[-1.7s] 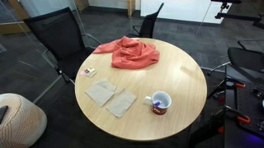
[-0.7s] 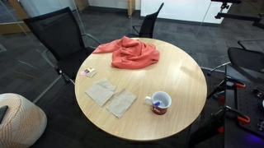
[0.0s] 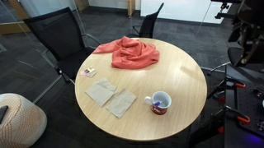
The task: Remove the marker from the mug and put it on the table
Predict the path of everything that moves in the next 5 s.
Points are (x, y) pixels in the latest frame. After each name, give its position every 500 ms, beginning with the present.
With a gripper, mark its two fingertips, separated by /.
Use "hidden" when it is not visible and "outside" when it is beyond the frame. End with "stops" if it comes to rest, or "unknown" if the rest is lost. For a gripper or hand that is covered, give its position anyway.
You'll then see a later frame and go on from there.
gripper: (231, 42)/(238, 65) (207, 48)/(225, 67) (191, 53)/(212, 68) (190, 54)/(212, 68) (175, 63)/(197, 74) (164, 78)/(186, 85) (159, 84)/(179, 89) (159, 85)/(179, 90) (156, 87)/(175, 92) (158, 94)/(167, 96) (157, 96)/(164, 98)

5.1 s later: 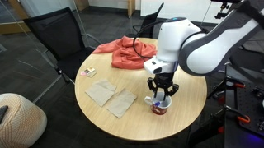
white marker with purple cap: (159, 103) (159, 103) (156, 102) (155, 102) (156, 101) (159, 98) (165, 95) (167, 83) (170, 70) (170, 59) (163, 61)
gripper: (156, 96)/(164, 99) (155, 99)/(163, 101) (153, 101)/(160, 103) (153, 103)/(156, 104) (154, 103)/(156, 104) (156, 101)/(159, 102) (160, 99)/(163, 100) (163, 91)/(166, 93) (164, 75)/(167, 77) (167, 63)/(169, 65) (159, 64)/(161, 65)

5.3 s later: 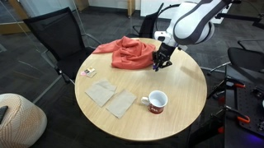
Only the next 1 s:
white marker with purple cap: (158, 65) (153, 75) (149, 86)
gripper: (155, 69)/(156, 70) (148, 76)/(150, 78) (143, 74)/(150, 82)

